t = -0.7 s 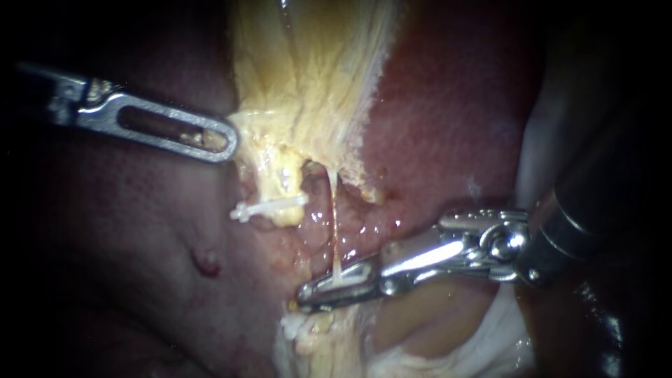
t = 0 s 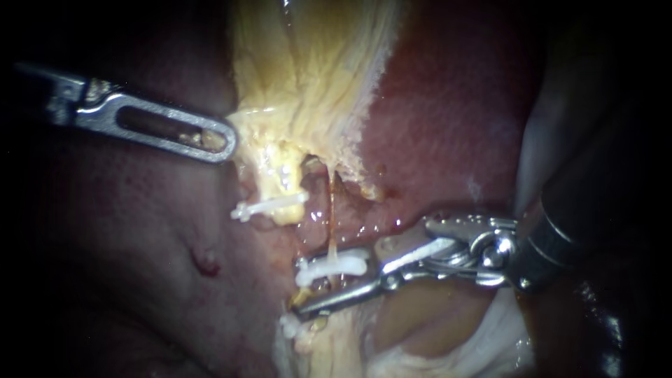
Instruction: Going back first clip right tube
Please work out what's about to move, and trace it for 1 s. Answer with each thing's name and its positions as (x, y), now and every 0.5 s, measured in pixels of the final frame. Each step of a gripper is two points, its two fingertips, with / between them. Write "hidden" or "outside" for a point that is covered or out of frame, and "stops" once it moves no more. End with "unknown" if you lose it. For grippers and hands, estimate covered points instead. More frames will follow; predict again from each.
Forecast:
right gripper: (298, 264)/(295, 312) (334, 221)/(335, 280) (390, 188)/(393, 252)

